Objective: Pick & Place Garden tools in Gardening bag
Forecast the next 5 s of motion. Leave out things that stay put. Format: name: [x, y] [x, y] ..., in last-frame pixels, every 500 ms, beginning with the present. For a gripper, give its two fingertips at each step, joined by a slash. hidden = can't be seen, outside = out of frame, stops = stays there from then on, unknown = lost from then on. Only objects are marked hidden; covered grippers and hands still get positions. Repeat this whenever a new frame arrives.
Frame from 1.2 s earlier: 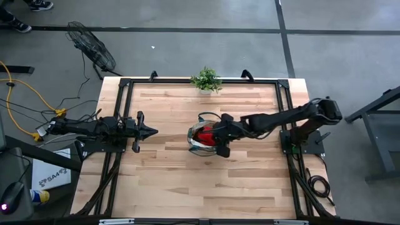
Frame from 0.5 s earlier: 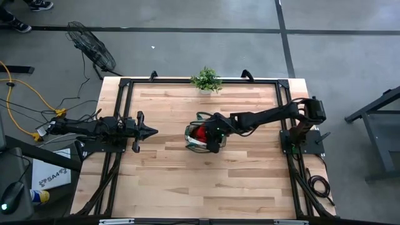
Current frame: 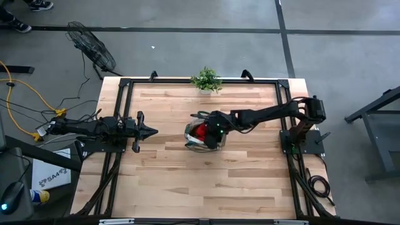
robot's right gripper: [203, 135]/[203, 135] [204, 137]/[204, 137] [203, 134]/[204, 134] [203, 132]/[204, 127] [209, 126]/[211, 121] [219, 137]/[219, 132] [232, 140]/[231, 135] [242, 134]/[241, 129] [250, 124]/[250, 119] [252, 118]/[253, 114] [251, 124]/[252, 120]

